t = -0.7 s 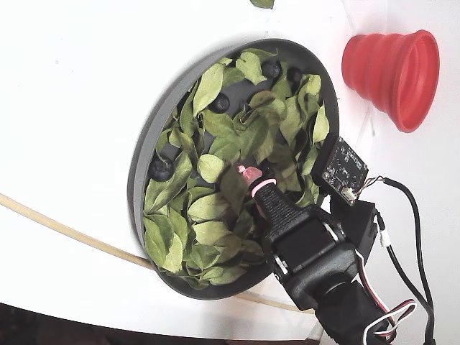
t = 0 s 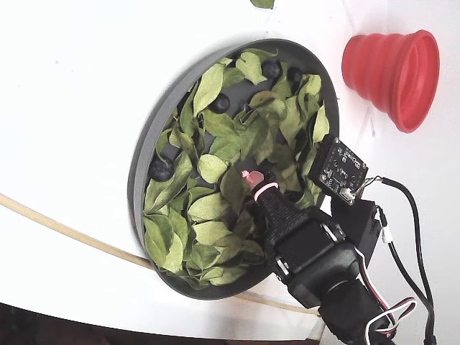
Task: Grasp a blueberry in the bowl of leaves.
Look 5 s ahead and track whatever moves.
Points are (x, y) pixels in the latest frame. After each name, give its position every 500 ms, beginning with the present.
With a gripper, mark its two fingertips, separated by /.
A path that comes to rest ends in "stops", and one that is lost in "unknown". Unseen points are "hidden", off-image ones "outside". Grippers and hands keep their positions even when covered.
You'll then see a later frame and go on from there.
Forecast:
gripper: (269, 192)/(264, 186) (275, 191)/(271, 184) (275, 195)/(271, 189) (274, 190)/(270, 183) (275, 185)/(271, 177) (269, 185)/(265, 177) (270, 183)/(266, 175) (270, 181)/(269, 178) (269, 182)/(268, 180) (270, 184)/(269, 183) (290, 177)/(289, 176)

